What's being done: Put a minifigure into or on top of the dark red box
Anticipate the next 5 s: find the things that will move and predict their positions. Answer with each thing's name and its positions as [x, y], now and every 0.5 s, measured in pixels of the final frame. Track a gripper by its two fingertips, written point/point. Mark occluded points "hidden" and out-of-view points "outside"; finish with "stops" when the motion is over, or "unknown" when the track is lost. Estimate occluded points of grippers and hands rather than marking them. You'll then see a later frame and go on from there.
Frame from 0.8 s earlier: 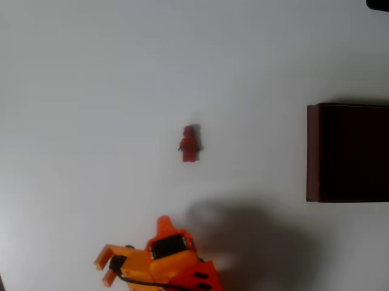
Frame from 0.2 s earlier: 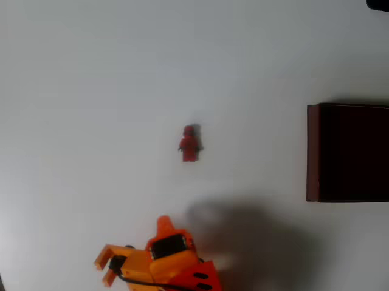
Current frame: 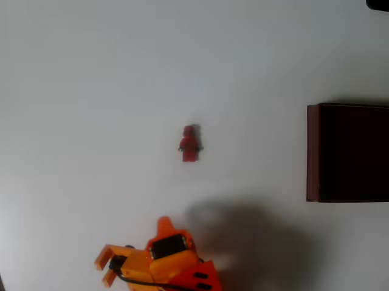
orange robot gripper: [165, 221]/[163, 217] [167, 226]/[162, 210] [176, 213]/[205, 195] [177, 194]/[203, 180] [177, 175]/[201, 165] [181, 158]/[204, 149] [179, 152]/[201, 145] [179, 147]/[199, 143] [182, 145]/[197, 142] [193, 143]/[207, 141] [287, 160]/[301, 158]

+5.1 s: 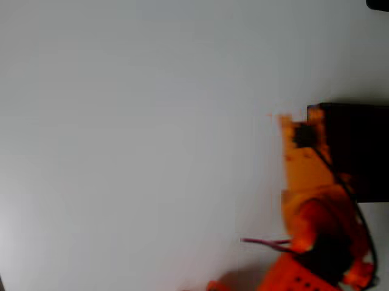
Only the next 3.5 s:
orange robot gripper: [310, 164]/[324, 162] [292, 170]/[301, 166] [273, 175]/[277, 170] [245, 186]/[245, 179] [180, 213]/[178, 208] [162, 221]/[159, 217] [156, 225]/[154, 220] [153, 227]/[150, 222]

